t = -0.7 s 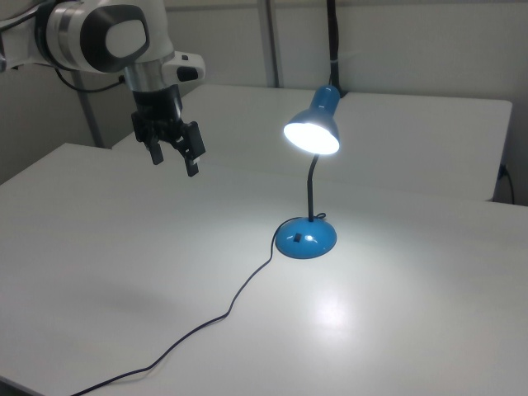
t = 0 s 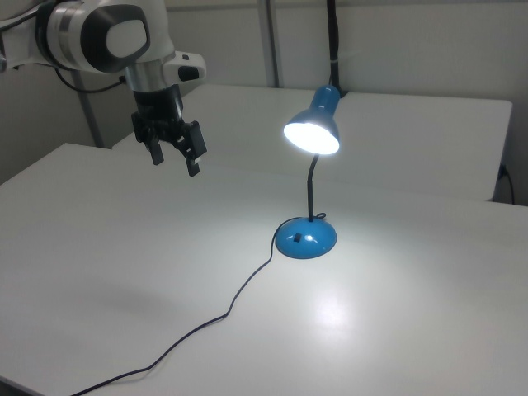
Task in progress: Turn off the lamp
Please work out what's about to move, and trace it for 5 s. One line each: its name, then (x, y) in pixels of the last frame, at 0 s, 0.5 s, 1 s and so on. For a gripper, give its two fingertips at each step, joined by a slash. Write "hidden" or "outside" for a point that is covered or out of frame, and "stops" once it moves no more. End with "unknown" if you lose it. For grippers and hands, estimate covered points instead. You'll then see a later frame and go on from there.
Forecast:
gripper: (195, 174)/(162, 164) (194, 174)/(164, 166) (181, 175)/(179, 175) (181, 176)/(181, 176) (209, 193)/(209, 193) (246, 219)/(245, 219) (284, 234)/(283, 234) (294, 238)/(294, 237) (298, 236)/(298, 236) (299, 237)/(298, 237) (298, 240)/(298, 240)

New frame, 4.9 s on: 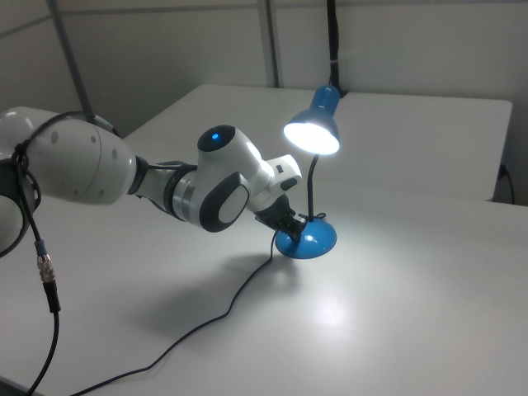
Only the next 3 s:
gripper: (299, 238)/(298, 238) (298, 240)/(298, 240) (299, 241)/(298, 241) (281, 250)/(281, 250) (202, 211)/(201, 211) (171, 183)/(161, 182) (179, 169)/(142, 166)

